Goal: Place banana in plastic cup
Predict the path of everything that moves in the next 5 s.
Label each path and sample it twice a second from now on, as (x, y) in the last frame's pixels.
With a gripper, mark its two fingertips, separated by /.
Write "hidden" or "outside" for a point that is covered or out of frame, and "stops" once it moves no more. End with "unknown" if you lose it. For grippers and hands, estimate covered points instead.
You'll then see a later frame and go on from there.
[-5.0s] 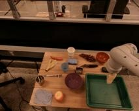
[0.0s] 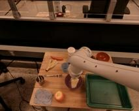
robot's right gripper: (73, 86)/(68, 70) (69, 84)/(64, 69) (66, 82)/(62, 67) (63, 79)/(59, 65) (61, 77)/(58, 63) (59, 75)/(57, 61) (59, 74)/(56, 61) (59, 71)/(57, 62) (61, 65)/(61, 64) (64, 64)/(64, 63) (65, 65)/(65, 62)

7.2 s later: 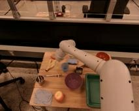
yellow banana peel: (52, 65) (52, 65) (52, 65) (52, 65) (52, 65) (52, 65) (52, 65) (52, 65) (55, 63) (60, 59) (61, 60)
robot's right gripper: (55, 68)/(52, 56) (52, 68)/(47, 57) (51, 70)/(45, 60) (51, 71)/(45, 61) (51, 70)/(47, 60) (51, 70)/(46, 61) (50, 69)/(47, 62) (49, 66)/(48, 64) (51, 64)/(51, 63) (58, 58)/(58, 58) (57, 59)/(57, 58)

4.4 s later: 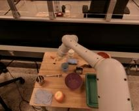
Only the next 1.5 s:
yellow banana peel: (60, 58) (61, 60) (62, 61) (63, 63)
robot's right gripper: (56, 60)/(56, 59) (58, 58)/(57, 58) (58, 61)/(57, 61) (61, 62)/(60, 62)

